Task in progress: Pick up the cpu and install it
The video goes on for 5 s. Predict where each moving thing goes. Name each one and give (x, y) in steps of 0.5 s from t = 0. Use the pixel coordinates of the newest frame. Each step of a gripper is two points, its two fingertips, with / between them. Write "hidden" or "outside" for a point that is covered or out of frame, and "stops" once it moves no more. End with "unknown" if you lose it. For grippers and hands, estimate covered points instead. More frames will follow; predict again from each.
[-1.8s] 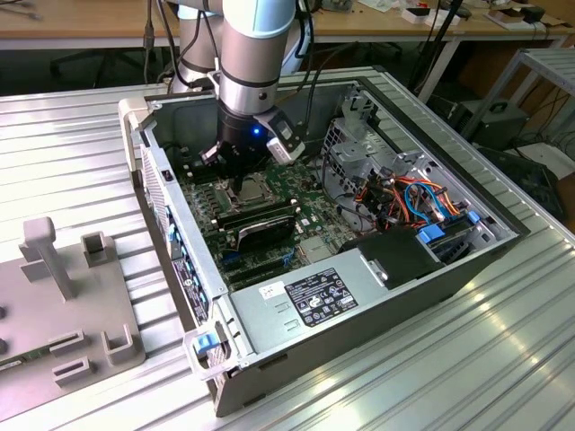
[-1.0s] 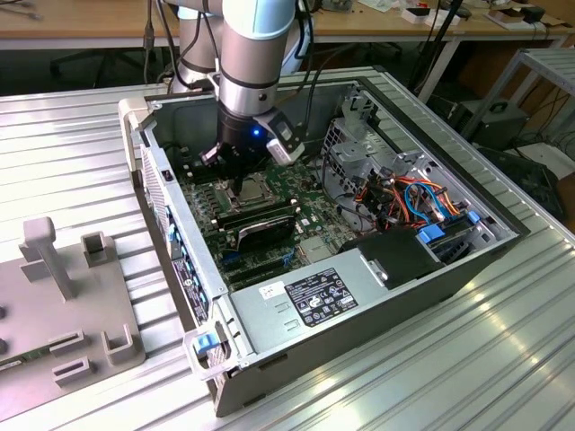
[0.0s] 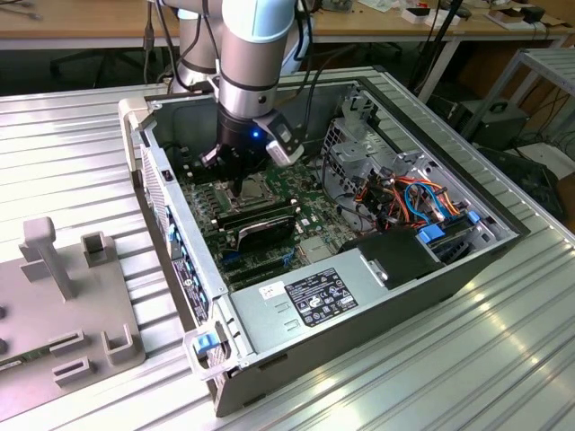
gripper: (236, 189)/(236, 189) (235, 191)/(235, 191) (235, 191)/(235, 192) (236, 189)/(235, 189) (236, 184)/(236, 184) (236, 183)/(236, 183) (239, 183)/(238, 183) (244, 181)/(244, 181) (247, 181)/(247, 181) stops

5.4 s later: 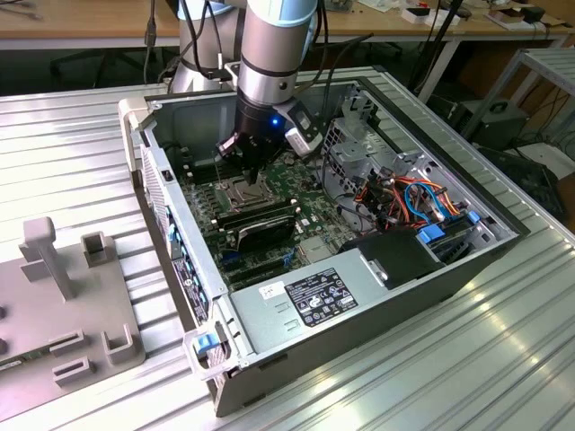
gripper: (251, 179)/(251, 179) (252, 175)/(251, 175) (252, 175)/(251, 175) (252, 173)/(251, 173) (252, 170)/(252, 170) (252, 170)/(252, 170) (252, 170)/(252, 170) (250, 170)/(250, 170) (247, 171)/(247, 171) (243, 172)/(242, 172) (235, 174)/(235, 174)

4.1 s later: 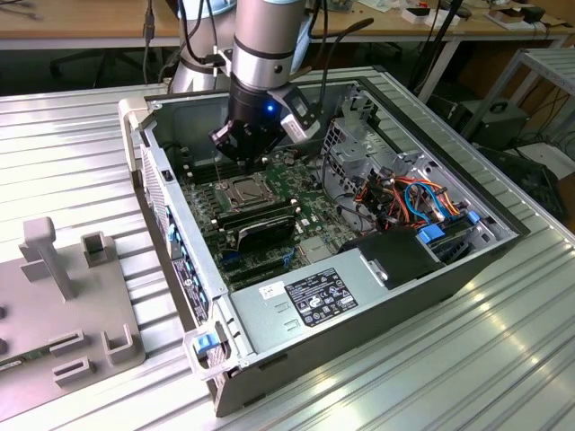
gripper: (247, 171)/(247, 171) (241, 173)/(241, 173) (233, 175)/(233, 175) (225, 177)/(224, 177) (216, 179)/(215, 179) (209, 181)/(209, 181) (209, 181)/(209, 181) (209, 177)/(209, 178) (209, 174)/(209, 174) stops

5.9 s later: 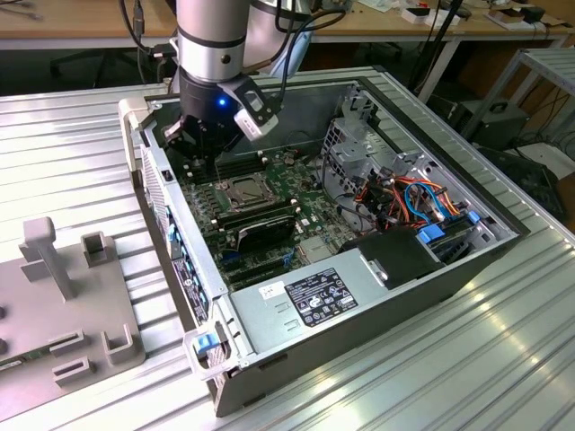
gripper: (208, 170)/(207, 170) (207, 169)/(207, 169) (207, 168)/(206, 168) (206, 167)/(206, 167) (206, 167)/(206, 167) (206, 167)/(205, 167) (205, 165)/(205, 165) (205, 162)/(204, 162) (203, 158)/(203, 158) stops

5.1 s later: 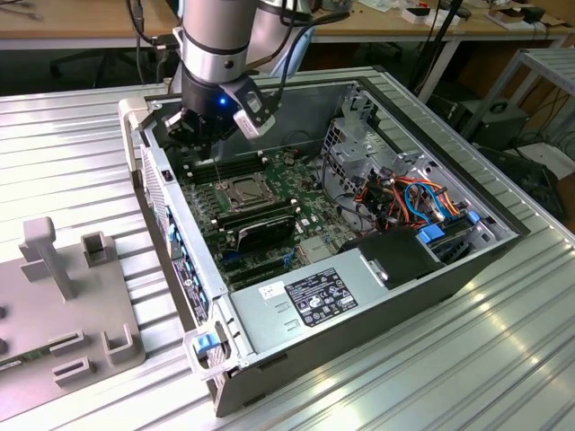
thin metal CPU socket lever: (217, 170) (220, 169) (225, 168) (234, 170) (234, 170) (234, 170) (235, 170) stops
gripper: (204, 155)/(204, 155) (209, 154)/(209, 154) (219, 153)/(219, 153) (229, 151)/(229, 151) (232, 153)/(231, 153) (235, 157)/(235, 157) (237, 159)/(236, 160) (240, 161)/(239, 161) (241, 161)/(240, 161) stops

